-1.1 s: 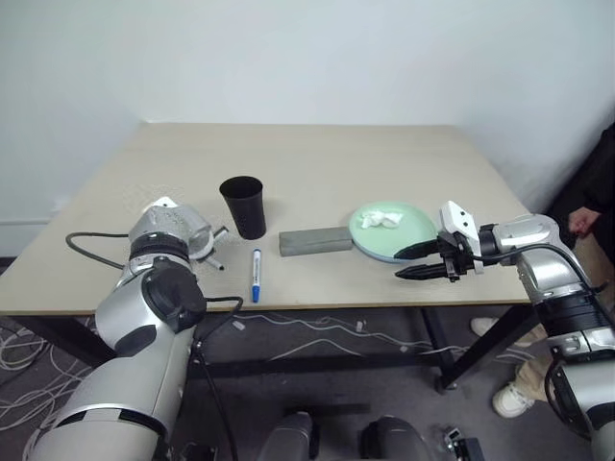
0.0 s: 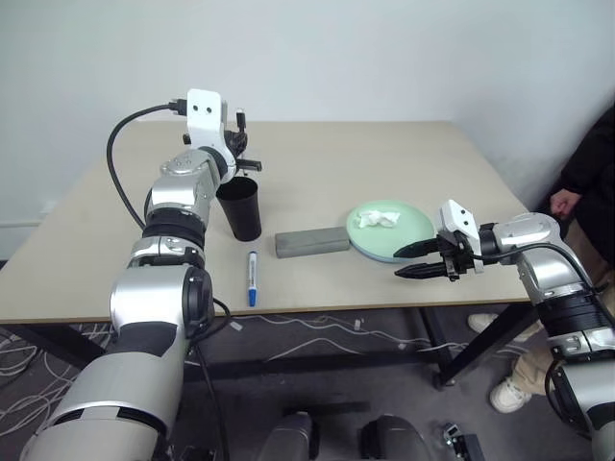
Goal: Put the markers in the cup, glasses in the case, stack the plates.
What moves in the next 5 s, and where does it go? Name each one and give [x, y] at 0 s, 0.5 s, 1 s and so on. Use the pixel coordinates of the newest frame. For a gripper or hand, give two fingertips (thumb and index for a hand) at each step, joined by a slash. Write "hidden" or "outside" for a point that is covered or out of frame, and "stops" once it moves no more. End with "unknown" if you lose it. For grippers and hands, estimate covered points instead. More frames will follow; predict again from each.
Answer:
white marker with black cap: [242, 142] [245, 159] [247, 173] hidden hidden hidden hidden hidden hidden hidden hidden
white marker with blue cap: [256, 278] [256, 278] [256, 278] [256, 278] [256, 278] [256, 278] [256, 278] [251, 279] [254, 251] [257, 208] [239, 168]
left gripper: [235, 140]/[246, 139] [238, 158]/[248, 157] [240, 171]/[251, 170] [273, 175]/[281, 178] [307, 180]/[311, 185] [236, 252]/[262, 250] [240, 273]/[274, 272] [245, 273]/[256, 273] [252, 243]/[262, 246] [255, 204]/[265, 206] [235, 169]/[245, 169]
right gripper: [393, 255]/[394, 274] [400, 240]/[400, 257] [408, 221]/[407, 238] [410, 222]/[408, 239] [411, 223]/[409, 239] [408, 223]/[407, 240] [407, 224]/[406, 241] [406, 224]/[404, 241] stops
human hand: [553, 208]/[559, 214] [555, 205]/[562, 211] [557, 202]/[564, 208] [556, 202]/[563, 208] [555, 202]/[562, 208] outside [559, 200]/[566, 206] [562, 201]/[569, 207] [559, 200]/[566, 206] [562, 203]/[569, 210] [565, 206]/[572, 214]

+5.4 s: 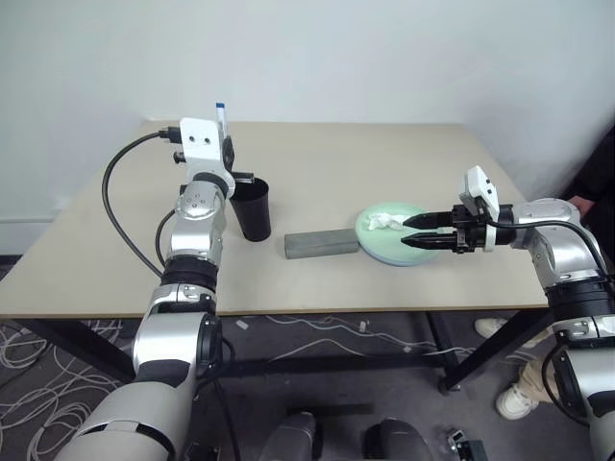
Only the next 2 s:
white marker with blue cap: [224, 136] [232, 149] [238, 158] hidden hidden
left gripper: [219, 141]/[230, 139] [227, 153]/[237, 151] [231, 159]/[245, 158] [228, 161]/[256, 160] [231, 170]/[260, 170]

